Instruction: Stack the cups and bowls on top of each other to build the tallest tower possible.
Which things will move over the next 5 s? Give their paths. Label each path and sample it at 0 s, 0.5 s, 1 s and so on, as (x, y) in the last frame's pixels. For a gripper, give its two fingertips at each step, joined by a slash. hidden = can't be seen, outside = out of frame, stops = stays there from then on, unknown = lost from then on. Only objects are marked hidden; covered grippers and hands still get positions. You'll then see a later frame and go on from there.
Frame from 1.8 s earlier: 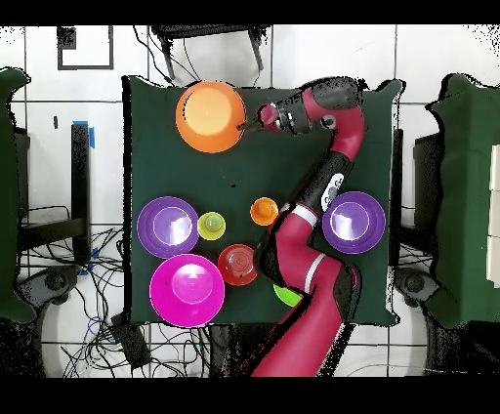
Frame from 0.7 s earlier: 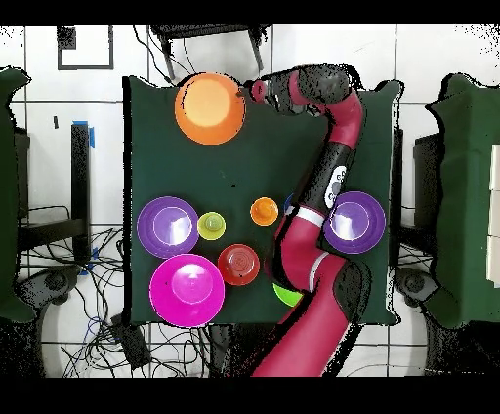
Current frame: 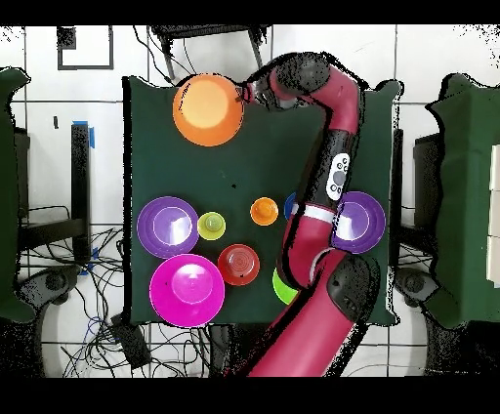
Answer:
large orange bowl: (208, 110) (208, 110) (203, 116) (199, 124) (195, 132) (193, 136) (192, 137) (192, 137) (192, 137) (193, 139) (194, 146)
gripper: (241, 97)/(253, 95) (244, 83)/(258, 82) (224, 86)/(238, 87) (218, 93)/(231, 96) (212, 100)/(226, 103) (211, 104)/(225, 106) (210, 100)/(224, 101) (194, 73)/(210, 72) (161, 67)/(178, 69) (164, 92)/(180, 95) (171, 109)/(185, 112)

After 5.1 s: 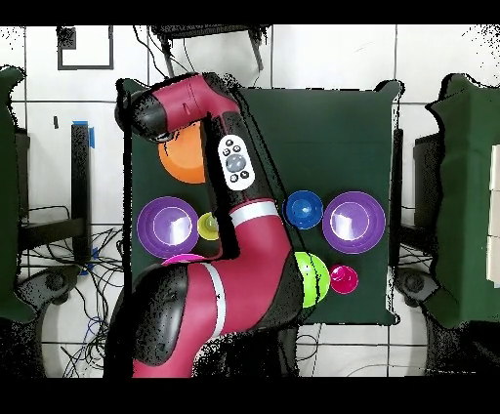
large orange bowl: (194, 148) (194, 152) (195, 152) (195, 156) (197, 159) (198, 159) (199, 159) (210, 153) (239, 145) (260, 143) (270, 145)
gripper: (170, 111)/(185, 114) (172, 115)/(186, 119) (165, 110)/(179, 115) (153, 121)/(168, 125) (140, 149)/(154, 154) (138, 163)/(152, 169) (143, 164)/(157, 169) (157, 160)/(170, 163) (188, 144)/(202, 148) (214, 128)/(228, 131) (228, 123)/(241, 128)

